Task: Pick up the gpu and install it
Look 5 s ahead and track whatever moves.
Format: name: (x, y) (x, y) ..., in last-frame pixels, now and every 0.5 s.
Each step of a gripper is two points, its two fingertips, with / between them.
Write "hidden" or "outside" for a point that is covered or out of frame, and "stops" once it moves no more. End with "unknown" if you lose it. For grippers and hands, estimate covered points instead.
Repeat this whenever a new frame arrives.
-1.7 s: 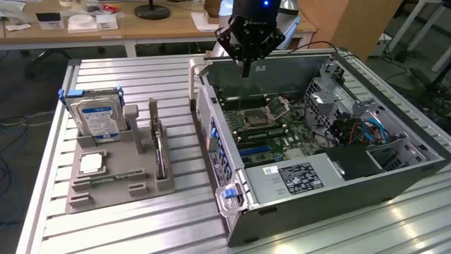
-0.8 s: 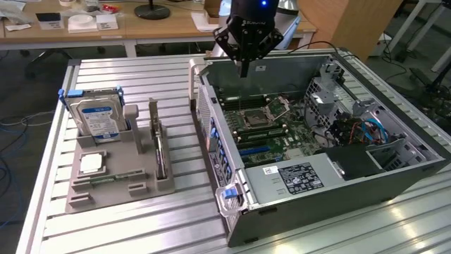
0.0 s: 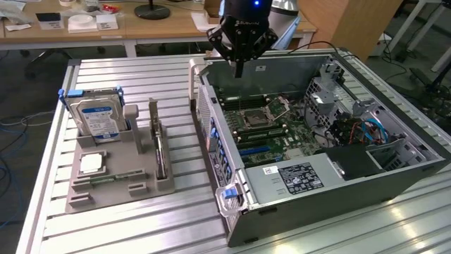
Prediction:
gripper: (235, 76)/(235, 76) (232, 76)/(232, 76) (229, 76)/(229, 76) (226, 77)/(226, 77) (223, 77)/(223, 77) (220, 77)/(220, 77) (217, 77)/(217, 77) (215, 78)/(214, 78) (212, 78)/(212, 78) (210, 78)/(210, 78) (208, 78)/(208, 78)

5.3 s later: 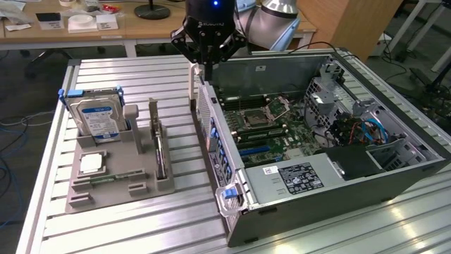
gripper: (207, 79)/(206, 79) (205, 79)/(205, 79) (203, 79)/(203, 79) (201, 79)/(201, 79) (198, 80)/(198, 80) (195, 80)/(195, 80) (193, 81)/(193, 81) (192, 81)/(192, 81) (189, 82)/(189, 82) (184, 83)/(184, 83) (181, 84)/(180, 84)

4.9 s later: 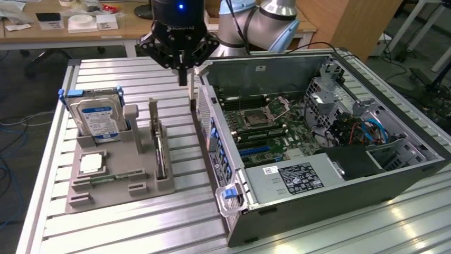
gripper: (181, 84)/(181, 84) (178, 84)/(177, 84) (176, 85)/(176, 85) (171, 86)/(171, 86) (166, 87)/(165, 87) (162, 90)/(162, 90) (155, 91)/(155, 92) (151, 92)/(151, 92) stops

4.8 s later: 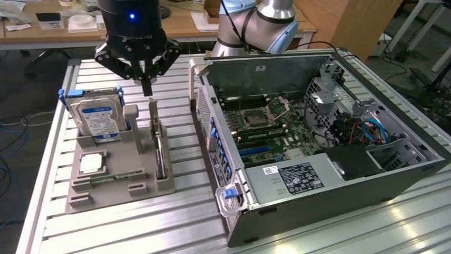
gripper: (148, 93)/(147, 93) (148, 93)/(147, 93) (152, 93)/(144, 94) (157, 92)/(138, 94) (161, 91)/(133, 95) (162, 94)/(134, 97) (162, 95)/(134, 98) (162, 97)/(135, 99) (163, 99)/(135, 101) (163, 101)/(135, 103) (163, 103)/(136, 106)

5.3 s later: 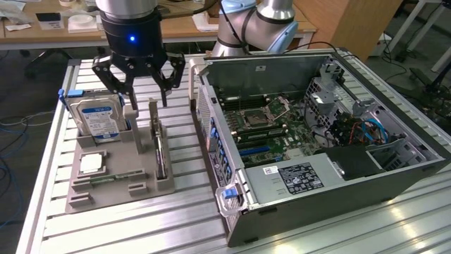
gripper: (163, 105)/(136, 108) (164, 109)/(137, 112) (164, 111)/(137, 114) (164, 114)/(137, 116) (164, 116)/(137, 118) (164, 117)/(137, 120) (164, 119)/(138, 122) (164, 121)/(138, 124) (164, 121)/(138, 124) stops

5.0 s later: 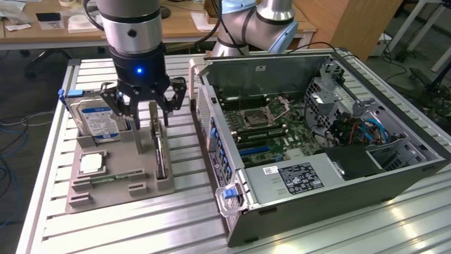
gripper: (165, 124)/(139, 127) (165, 128)/(140, 131) (165, 130)/(140, 134) (165, 133)/(141, 137) (165, 136)/(141, 140) (166, 138)/(142, 142) (166, 141)/(143, 146) (167, 144)/(144, 148) (169, 146)/(146, 150) (169, 149)/(147, 153) (171, 151)/(148, 155)

